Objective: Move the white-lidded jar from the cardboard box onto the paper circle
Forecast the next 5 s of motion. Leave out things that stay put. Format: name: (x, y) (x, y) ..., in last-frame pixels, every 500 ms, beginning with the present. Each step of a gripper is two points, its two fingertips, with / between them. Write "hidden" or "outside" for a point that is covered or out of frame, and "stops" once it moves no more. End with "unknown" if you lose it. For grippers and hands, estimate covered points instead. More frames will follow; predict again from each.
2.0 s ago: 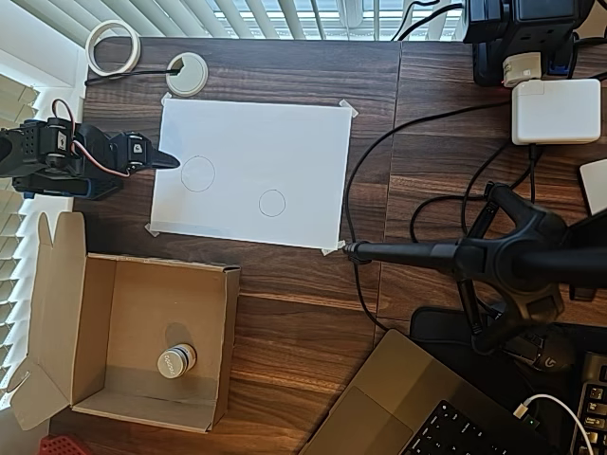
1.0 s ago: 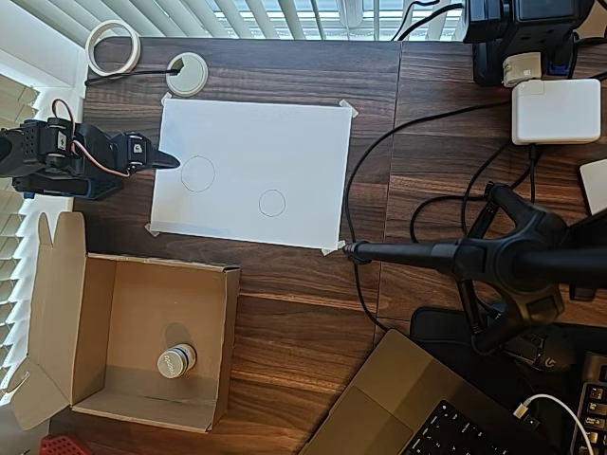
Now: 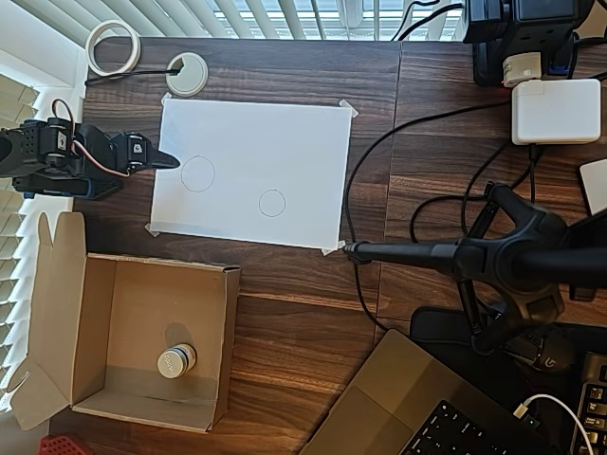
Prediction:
black robot gripper: (179, 163)/(177, 166) (179, 162)/(177, 165) (184, 159)/(179, 165) (196, 175)/(181, 188) (184, 249)/(161, 268) (177, 316)/(147, 339) (189, 358)/(154, 377) (201, 363)/(164, 385) (202, 355)/(167, 379) (202, 348)/(169, 373) (202, 352)/(170, 375)

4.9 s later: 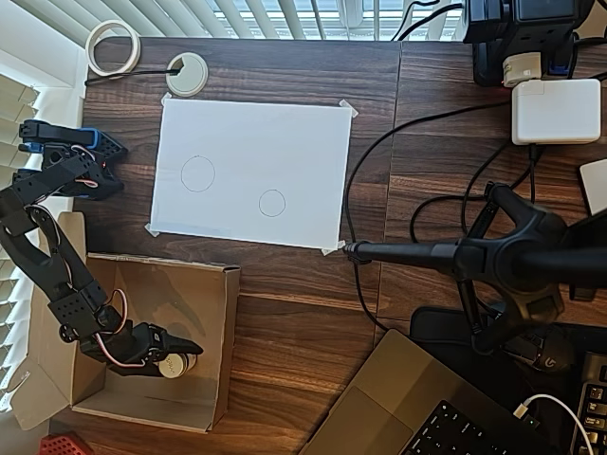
white-lidded jar: (176, 361) (176, 362) (177, 365) (196, 313) (225, 227) (257, 203) (265, 200) stops
black robot gripper: (203, 351)/(170, 374) (196, 359)/(169, 375) (198, 362)/(166, 381) (217, 302)/(188, 333) (240, 211)/(226, 247) (269, 187)/(261, 221) (277, 184)/(270, 217) (278, 182)/(273, 216) (278, 184)/(272, 216) stops

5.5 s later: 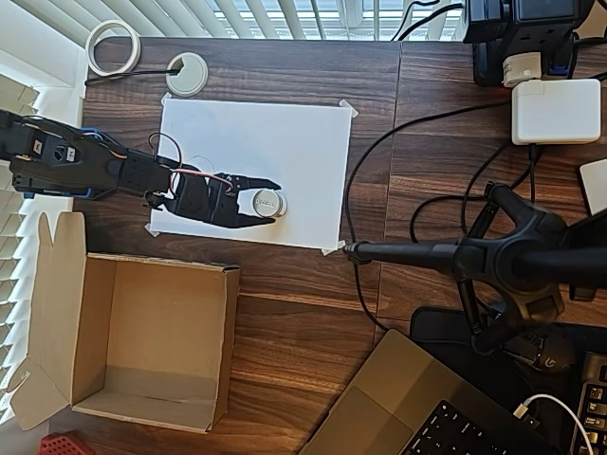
black robot gripper: (281, 188)/(275, 221) (278, 187)/(273, 219) (278, 180)/(273, 219) (283, 168)/(273, 218) (238, 167)/(232, 191) (198, 167)/(195, 170) (188, 168)/(186, 171) stops

